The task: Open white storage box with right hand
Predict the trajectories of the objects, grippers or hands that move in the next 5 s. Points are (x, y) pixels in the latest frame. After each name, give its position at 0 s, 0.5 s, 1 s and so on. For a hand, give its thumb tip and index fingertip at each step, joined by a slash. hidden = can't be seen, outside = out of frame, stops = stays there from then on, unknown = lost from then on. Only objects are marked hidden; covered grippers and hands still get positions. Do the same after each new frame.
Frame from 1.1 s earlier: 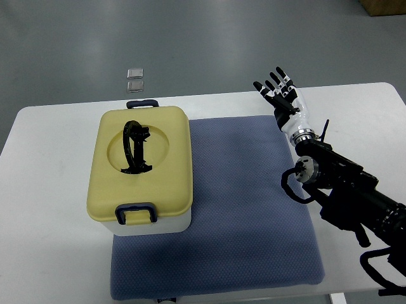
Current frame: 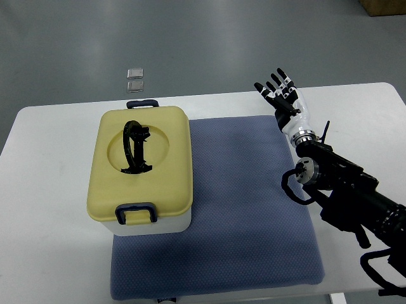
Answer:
white and black five-fingered robot hand: (256, 85)/(279, 70) (253, 83)/(276, 67) (251, 79)/(274, 62) (222, 64)/(244, 35) (196, 71)/(199, 42) (180, 95)/(154, 78) (164, 119)/(108, 113) (160, 148)/(100, 150) (152, 155)/(114, 160) (146, 151)/(123, 158) (144, 145)/(124, 153)

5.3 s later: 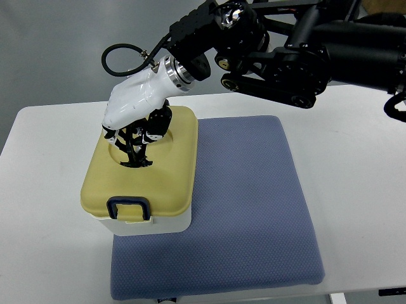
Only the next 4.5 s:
yellow box lid with black handle: (141, 158) (172, 121) (230, 111) (250, 126) (249, 154) (248, 161) (247, 164) stops
white and black five-fingered robot hand: (142, 141)/(126, 149) (180, 98)/(161, 106) (241, 88)/(224, 94) (261, 105)/(244, 111) (259, 135)/(244, 141) (256, 146)/(241, 151) (258, 155)/(226, 142) (260, 142)/(232, 120) (261, 116)/(252, 95) (262, 91)/(273, 70)

